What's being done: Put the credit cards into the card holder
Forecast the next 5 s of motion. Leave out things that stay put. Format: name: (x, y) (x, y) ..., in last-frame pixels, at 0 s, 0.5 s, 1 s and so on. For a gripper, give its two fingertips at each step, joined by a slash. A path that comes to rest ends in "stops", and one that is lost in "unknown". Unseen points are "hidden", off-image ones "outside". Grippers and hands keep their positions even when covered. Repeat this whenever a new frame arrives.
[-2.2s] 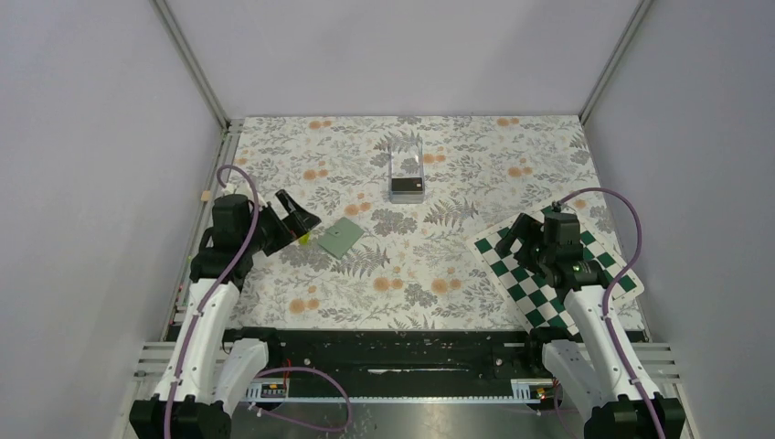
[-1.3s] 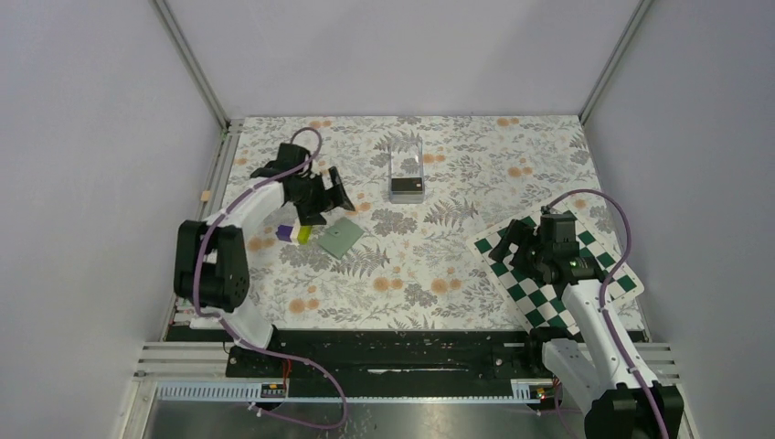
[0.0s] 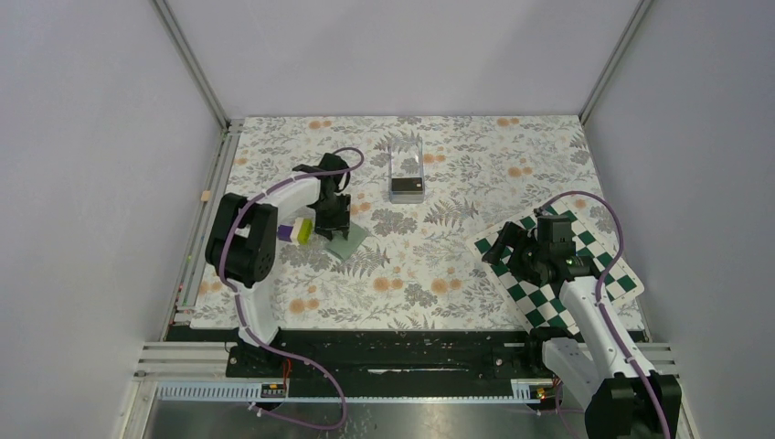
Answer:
green card holder: (345, 241) (371, 254) (403, 262) (422, 262) (425, 268) (428, 274) (429, 278) (433, 282) (437, 287) stops
robot's left gripper: (333, 239)/(346, 238) (365, 258)/(369, 258) (398, 258)/(401, 257) (415, 259)/(419, 258) (393, 263)/(418, 260) (398, 267)/(426, 271) (407, 268)/(422, 271) (395, 265)/(415, 268) (401, 268)/(423, 272) (421, 279)/(438, 285) (426, 281)/(437, 285)
robot's right gripper: (484, 258)/(511, 271) (477, 254)/(502, 268) (443, 257)/(464, 271) (425, 257)/(435, 266) (431, 263)/(432, 263) (434, 268)/(434, 268) (436, 272)/(436, 272) (438, 279)/(438, 279) (441, 283)/(441, 283) stops

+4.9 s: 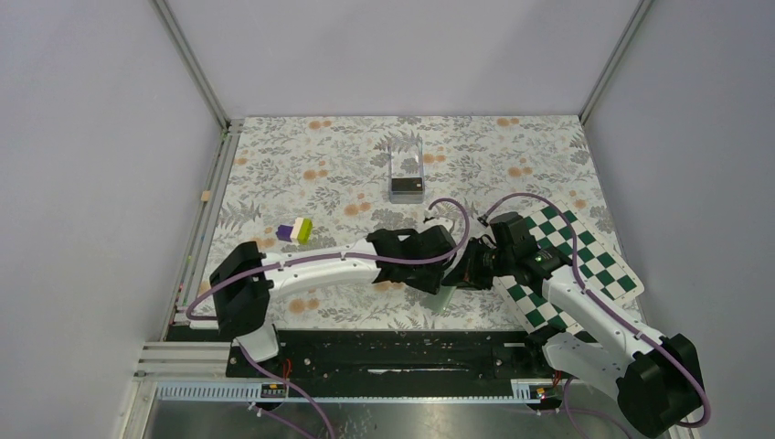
robot's left gripper: (425, 282)/(437, 286) (430, 281)/(438, 283) (423, 272)/(432, 273) (424, 273)/(431, 273) (424, 270)/(428, 270) (361, 267)/(361, 267) (359, 257)/(381, 255) (396, 278)/(413, 279) (402, 283)/(415, 284) (413, 285)/(413, 285) (409, 286)/(415, 286)

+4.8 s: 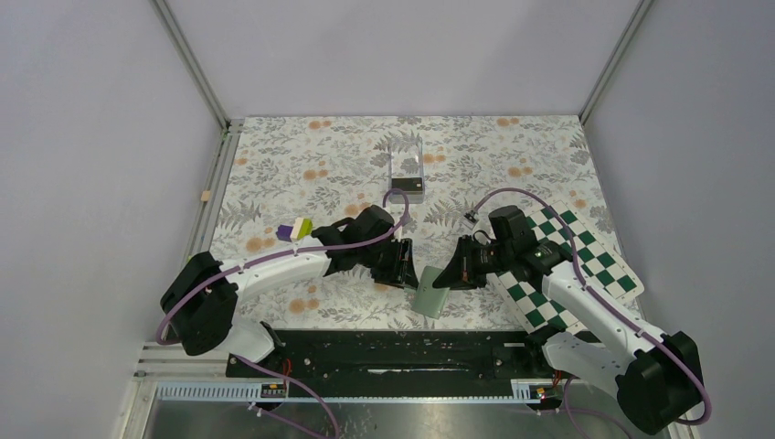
green card holder: (430, 292) (430, 291) (392, 229) (375, 267) (408, 289) (383, 275) (384, 282) (390, 305) (389, 302) (403, 286) (418, 269)
robot's left gripper: (407, 286)/(418, 286) (409, 285)/(410, 285) (388, 239)/(389, 240) (373, 255)/(374, 255) (385, 264)/(386, 265) (374, 263)/(374, 264) (367, 265)/(367, 266) (366, 281)/(365, 282) (370, 281)/(369, 283) (375, 273)/(375, 275) (367, 224)/(390, 258)
robot's right gripper: (435, 285)/(435, 286) (434, 284)/(436, 285) (431, 270)/(450, 270) (436, 265)/(452, 251) (433, 265)/(444, 245) (426, 260)/(434, 235) (425, 266)/(429, 228) (404, 277)/(398, 238) (387, 307)/(375, 276) (382, 294)/(382, 294) (401, 261)/(401, 261)

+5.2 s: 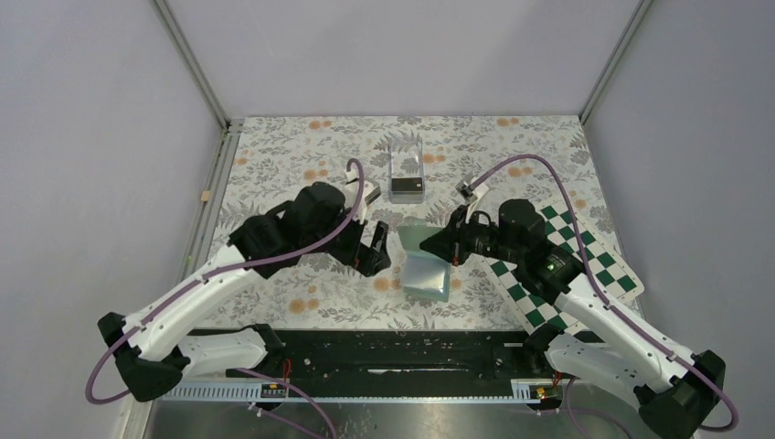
robot's left gripper: (360, 243)/(390, 261) (375, 267)/(396, 270) (382, 273)/(399, 274) (382, 268)/(400, 270) (385, 278)/(404, 281) (396, 270)/(412, 273) (401, 261)/(415, 262) (386, 252)/(400, 252) (378, 242)/(393, 241) (400, 247)/(403, 247) (400, 248)/(400, 248)

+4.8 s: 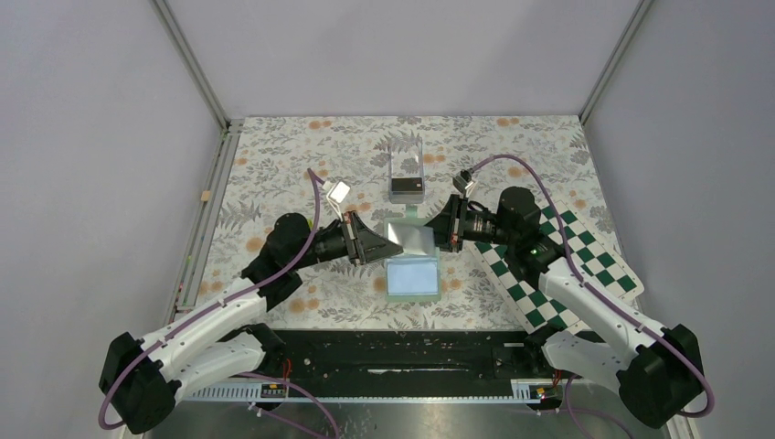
robot's left gripper: (402, 247)/(403, 247) (395, 249)/(395, 249) (403, 249)/(403, 249) (390, 253)/(399, 253) (378, 263)/(387, 264) (379, 267)/(386, 268) (385, 266)/(390, 267) (384, 279)/(390, 280) (384, 275)/(391, 277) (377, 261)/(387, 262) (392, 254)/(394, 255)
robot's right gripper: (408, 238)/(408, 238) (432, 248)/(442, 251) (425, 249)/(430, 251) (419, 252)/(419, 252) (420, 252)/(420, 252) (420, 251)/(420, 251) (420, 251)/(420, 251) (420, 251)/(420, 251) (420, 252)/(420, 252) (423, 250)/(423, 250) (424, 243)/(424, 243)

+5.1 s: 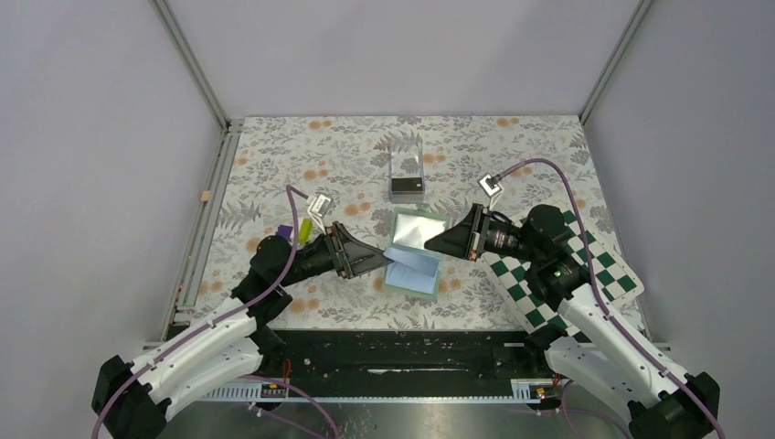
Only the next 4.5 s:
green card holder: (417, 255) (417, 253) (418, 250) (418, 245) (416, 248) (419, 264) (420, 272) (416, 271) (413, 270) (417, 276)
robot's left gripper: (390, 254)/(393, 255) (368, 243)/(374, 243) (408, 267)/(412, 268) (408, 266)/(408, 267) (405, 260)/(406, 261) (406, 283)/(406, 284) (404, 292)/(404, 293) (385, 263)/(403, 280) (342, 224)/(369, 242) (349, 224)/(376, 238)
robot's right gripper: (425, 243)/(425, 243) (425, 244)/(425, 244) (425, 239)/(425, 239) (424, 238)/(424, 238) (425, 248)/(424, 249) (424, 258)/(430, 256) (425, 265)/(425, 264) (424, 264)/(424, 264) (416, 260)/(416, 260) (413, 268)/(413, 268)

